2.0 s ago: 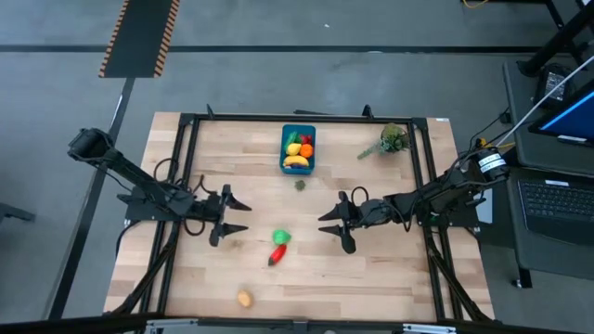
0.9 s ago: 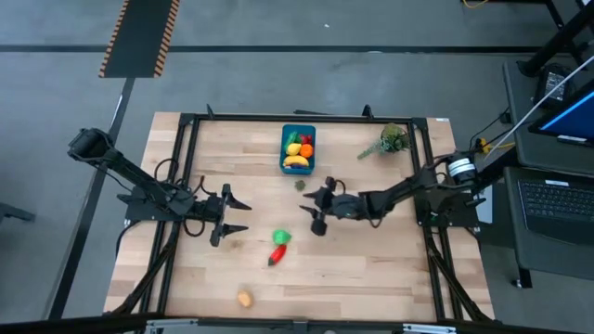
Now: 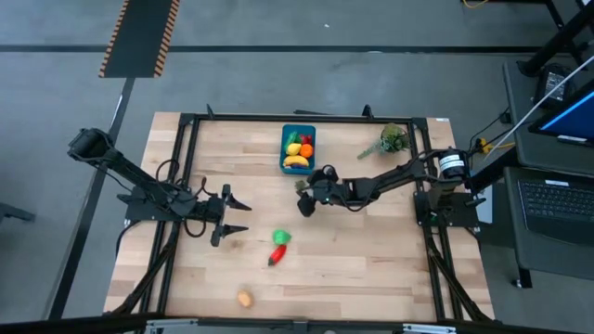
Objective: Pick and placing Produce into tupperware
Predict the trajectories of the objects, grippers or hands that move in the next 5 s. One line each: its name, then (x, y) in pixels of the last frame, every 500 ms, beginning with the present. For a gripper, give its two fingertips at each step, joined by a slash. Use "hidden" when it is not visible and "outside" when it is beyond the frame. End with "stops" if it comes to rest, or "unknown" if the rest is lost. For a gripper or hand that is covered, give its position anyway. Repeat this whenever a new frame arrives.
small red strawberry: (300, 186) (300, 186) (300, 186) (300, 186) hidden hidden hidden (273, 278) (277, 283) stops
robot's right gripper: (298, 192)/(307, 182) (297, 189)/(307, 180) (294, 189)/(305, 182) (295, 187)/(305, 181) (298, 185)/(303, 182) (298, 187)/(300, 185) (298, 193)/(298, 193) stops

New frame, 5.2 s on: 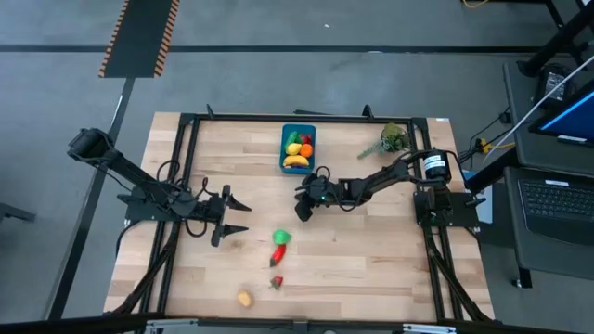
robot's right gripper: (296, 197)/(296, 196) (291, 202)/(291, 201) (290, 204)/(290, 203) (293, 206)/(293, 205) (292, 206)/(293, 205) (294, 212)/(294, 211) (297, 230)/(297, 228) (300, 246)/(299, 231) (300, 248)/(300, 230) stops

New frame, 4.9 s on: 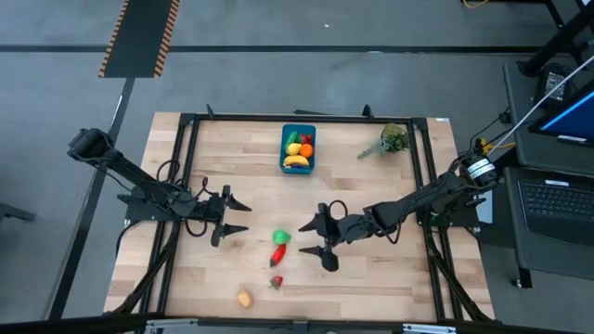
round green toy produce: (281, 238) (281, 238) (281, 238) (281, 238) (281, 238) (281, 238) (281, 238) (281, 237) (280, 236) (278, 232) (279, 216)
robot's right gripper: (300, 250)/(299, 231) (300, 248)/(297, 228) (294, 239)/(290, 221) (287, 239)/(282, 223) (283, 244)/(277, 229) (283, 245)/(277, 230) (283, 246)/(277, 231) (282, 246)/(276, 231) (281, 244)/(277, 233) (280, 241)/(276, 229) (282, 224)/(280, 211)

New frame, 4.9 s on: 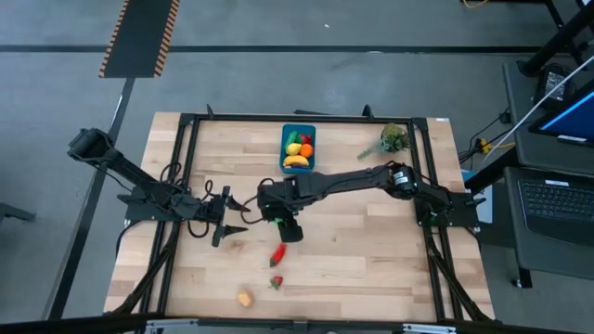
robot's left gripper: (252, 212)/(249, 229) (252, 212)/(249, 229) (252, 212)/(249, 229) (252, 212)/(249, 229) (252, 212)/(249, 229) (251, 212)/(249, 229) (252, 210)/(250, 227) (251, 209)/(250, 226) (252, 203)/(252, 220) stops
robot's right gripper: (280, 227)/(278, 214) (294, 214)/(294, 201) (309, 198)/(309, 185) (308, 186)/(309, 174) (305, 177)/(307, 164) (305, 158)/(308, 146) (305, 149)/(308, 139) (300, 148)/(302, 139) (301, 138)/(304, 130) (300, 135)/(302, 128) (293, 150)/(295, 143)

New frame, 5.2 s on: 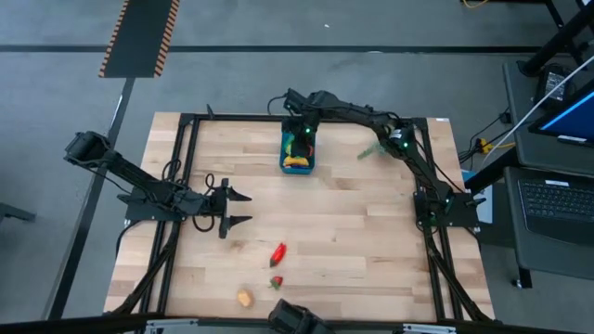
robot's left gripper: (253, 200)/(253, 217) (253, 200)/(253, 217) (253, 200)/(253, 217) (253, 200)/(253, 217) (253, 201)/(253, 217) (253, 201)/(253, 217) (253, 200)/(253, 217) (253, 199)/(253, 216) (253, 196)/(254, 212) (257, 196)/(258, 214) (263, 207)/(266, 225)
robot's right gripper: (292, 156)/(294, 149) (290, 163)/(291, 155) (290, 167)/(290, 157) (293, 150)/(294, 140) (303, 148)/(303, 134) (340, 169)/(338, 152) (360, 190)/(357, 173) stops

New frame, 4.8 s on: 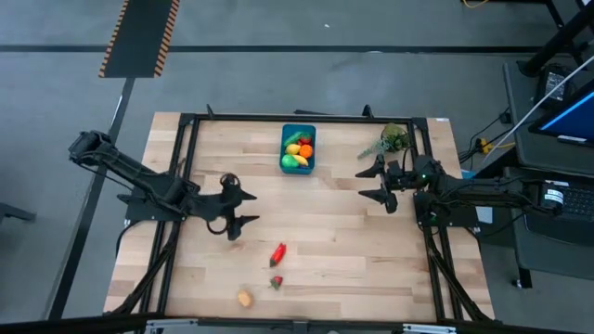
robot's left gripper: (258, 199)/(260, 216) (269, 220)/(273, 238) (278, 242)/(283, 260) (280, 253)/(286, 271) (275, 249)/(284, 265) (273, 249)/(282, 265) (273, 253)/(282, 268) (274, 252)/(282, 267) (274, 253)/(281, 266) (276, 258)/(279, 264) (276, 258)/(279, 263)

